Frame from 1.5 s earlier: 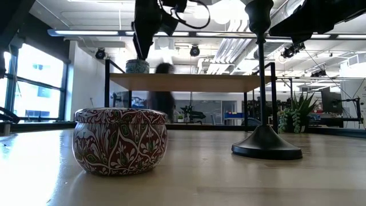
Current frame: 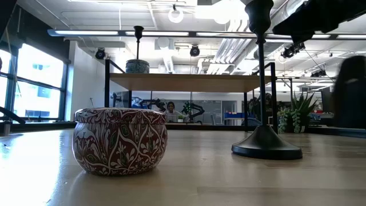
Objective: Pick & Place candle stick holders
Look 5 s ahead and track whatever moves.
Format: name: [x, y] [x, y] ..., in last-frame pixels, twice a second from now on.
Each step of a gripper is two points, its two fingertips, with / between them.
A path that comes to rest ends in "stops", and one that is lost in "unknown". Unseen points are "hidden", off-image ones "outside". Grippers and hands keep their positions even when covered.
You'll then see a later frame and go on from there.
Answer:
black candlestick holder: [265, 85] [265, 85] [265, 85] [265, 85] [265, 85] [265, 85] [258, 81] [243, 64] [222, 30] [201, 5] [188, 24]
robot's left gripper: outside outside outside [203, 19]/outside [227, 51]/[269, 24] [241, 52]/[283, 24] [246, 53]/[272, 39] [256, 24]/[263, 20] outside outside [186, 9]/[191, 9]
robot's right gripper: [275, 30]/[275, 30] [309, 20]/[308, 21] [324, 10]/[323, 11] [336, 3]/[335, 4] [339, 3]/[337, 3] [338, 4]/[336, 4] [316, 14]/[315, 14] [292, 27]/[292, 27] [287, 28]/[286, 28] [314, 15]/[313, 15] outside

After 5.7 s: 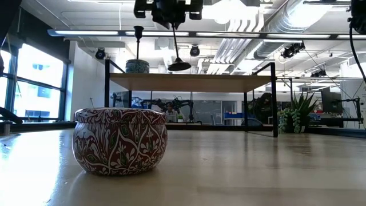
black candlestick holder: [176, 42] [176, 49] stops
robot's left gripper: [170, 26]/[176, 26] [171, 34]/[177, 35] [170, 38]/[176, 39] [172, 40]/[178, 41] [169, 38]/[181, 40] [176, 29]/[189, 31] [179, 22]/[191, 24] [180, 2]/[192, 4] outside outside outside

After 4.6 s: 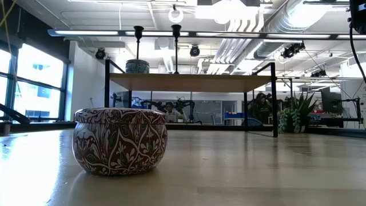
dark red floral candle tin: [120, 141] [120, 141] [120, 141] [120, 141] [120, 141] [120, 141] [120, 141] [120, 141] [139, 85] [158, 50] [172, 53]
robot's left gripper: outside outside outside outside [115, 57]/[128, 10] [116, 85]/[135, 73] [114, 122]/[134, 121] [102, 153]/[117, 171] [131, 133]/[149, 138] [156, 37]/[173, 23] [175, 53]/[188, 48]
robot's right gripper: outside outside outside outside outside [351, 0]/[349, 1] outside/[352, 1] outside/[352, 1] outside/[352, 1] outside outside

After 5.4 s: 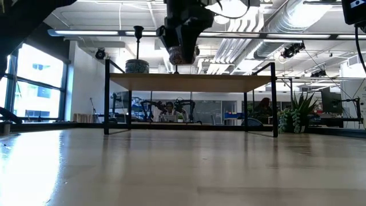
dark red floral candle tin: [182, 55] [180, 63] [181, 68] [181, 67] [183, 67] stops
robot's left gripper: [175, 63]/[186, 62] [172, 69]/[183, 70] [174, 71]/[187, 70] [175, 68]/[187, 66] [178, 67]/[191, 65] [186, 66]/[199, 63] [190, 59]/[203, 53] [222, 20]/[234, 1] outside outside outside
robot's right gripper: outside outside outside outside outside [351, 2]/[349, 3] [344, 20]/[342, 20] [336, 20]/[335, 20] outside outside outside

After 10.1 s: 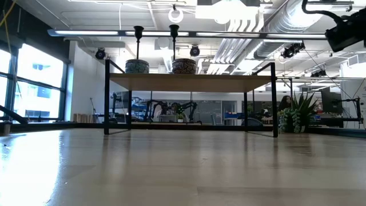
pink patterned candle tin: hidden hidden hidden hidden hidden hidden [308, 3] [252, 11] [235, 37] [232, 50] [228, 63]
robot's right gripper: outside outside outside outside outside outside outside/[306, 13] [246, 5]/[251, 22] [228, 39]/[234, 51] [226, 60]/[234, 68] [223, 72]/[232, 80]

